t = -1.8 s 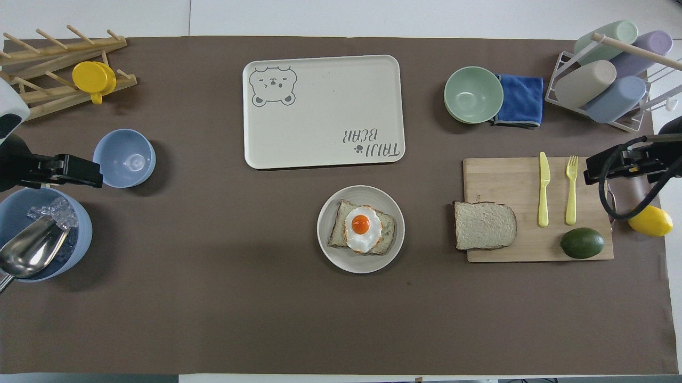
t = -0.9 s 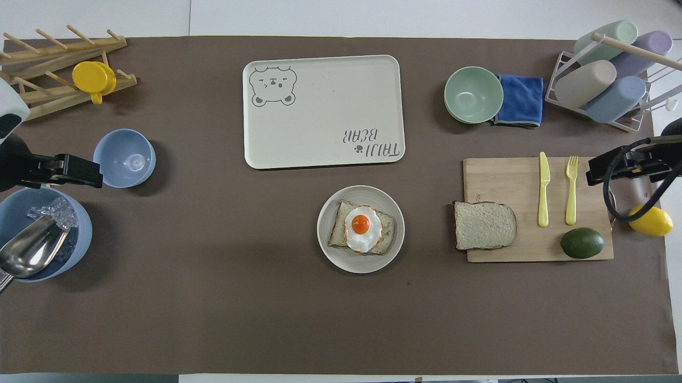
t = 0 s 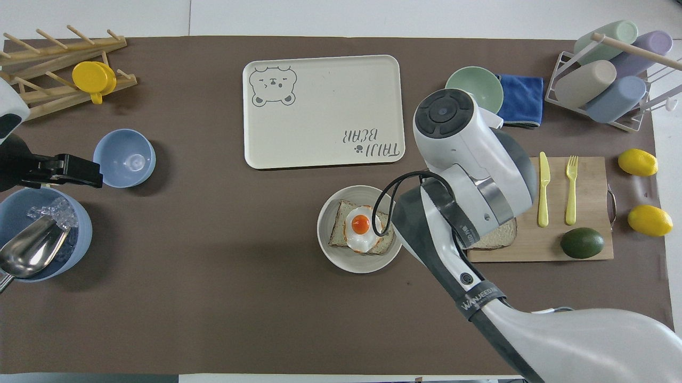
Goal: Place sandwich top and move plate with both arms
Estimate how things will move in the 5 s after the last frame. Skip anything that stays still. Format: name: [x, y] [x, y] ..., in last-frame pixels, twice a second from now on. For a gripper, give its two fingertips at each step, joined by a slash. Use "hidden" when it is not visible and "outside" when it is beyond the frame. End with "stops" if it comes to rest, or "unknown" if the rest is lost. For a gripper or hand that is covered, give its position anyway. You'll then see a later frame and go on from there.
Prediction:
plain bread slice: [485, 226] [485, 226] [485, 226] [485, 226] [485, 226] [487, 226] [492, 226] [479, 224] [412, 218] [371, 218] [368, 222]
robot's right gripper: [484, 180]/[440, 190] [480, 195]/[440, 202] [484, 204]/[445, 211] [487, 210]/[448, 216] [487, 218]/[452, 223] [488, 223]/[453, 226] [477, 224]/[462, 226] [457, 218]/[454, 218] [398, 216]/[395, 217] [364, 221]/[361, 222] [354, 227]/[351, 228]

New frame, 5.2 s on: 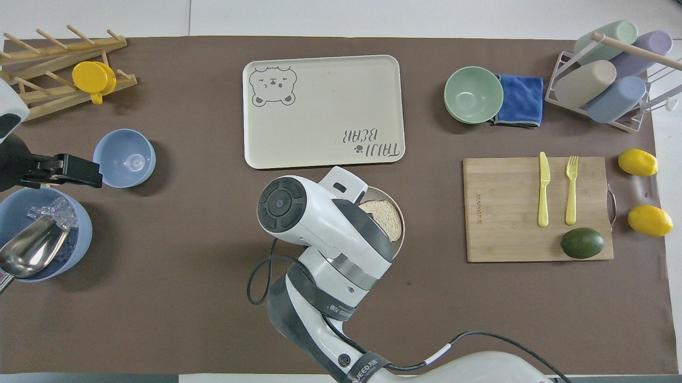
robot's left gripper: [95, 180]/[37, 181] [95, 180]/[37, 181] [96, 180]/[37, 181] [119, 178]/[65, 179] [185, 176]/[138, 179] [267, 182]/[227, 185] [304, 210]/[266, 210] [320, 221]/[283, 220] [326, 224]/[296, 225] [330, 228]/[306, 229] [326, 229]/[311, 230]
robot's right gripper: [352, 231]/[349, 232] [344, 232]/[333, 233] [396, 189]/[352, 186] [532, 187]/[479, 179] [608, 192]/[549, 191] [618, 195]/[559, 194] [639, 190]/[579, 189] [634, 189]/[574, 190] [652, 189]/[594, 185] [662, 182]/[601, 178] [659, 179]/[599, 175]

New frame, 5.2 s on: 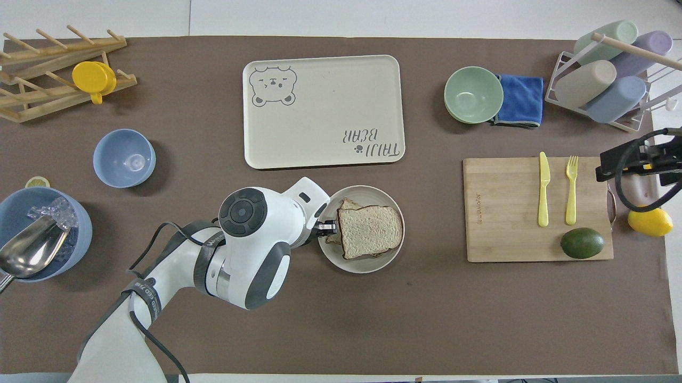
plain bread slice: [370, 231] [370, 231] [369, 228] [354, 191] [335, 139] [333, 118] [330, 112] [326, 112] stops
round white plate: [360, 229] [360, 229] [359, 227] [345, 191] [327, 142] [325, 121] [323, 115] [319, 116] stops
bread slice with egg topping: [361, 228] [361, 227] [359, 224] [344, 190] [326, 142] [325, 122] [324, 116] stops
robot's left gripper: [323, 229]/[314, 230] [320, 230]/[318, 230] [318, 228]/[317, 228] [296, 187]/[295, 188] [275, 146]/[274, 146] [283, 130]/[282, 130] [282, 123]/[281, 124] [280, 128]/[279, 128] [279, 127]/[278, 128] [279, 125]/[277, 126] [272, 116]/[244, 129]

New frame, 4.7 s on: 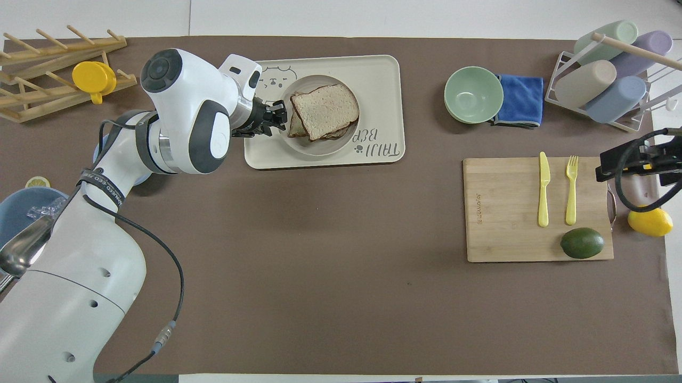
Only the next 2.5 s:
robot's left gripper: [281, 124]/[268, 130] [246, 108]/[210, 124] [179, 110]/[136, 127] [99, 142]/[42, 155] [76, 190]/[13, 201] [98, 186]/[38, 194]

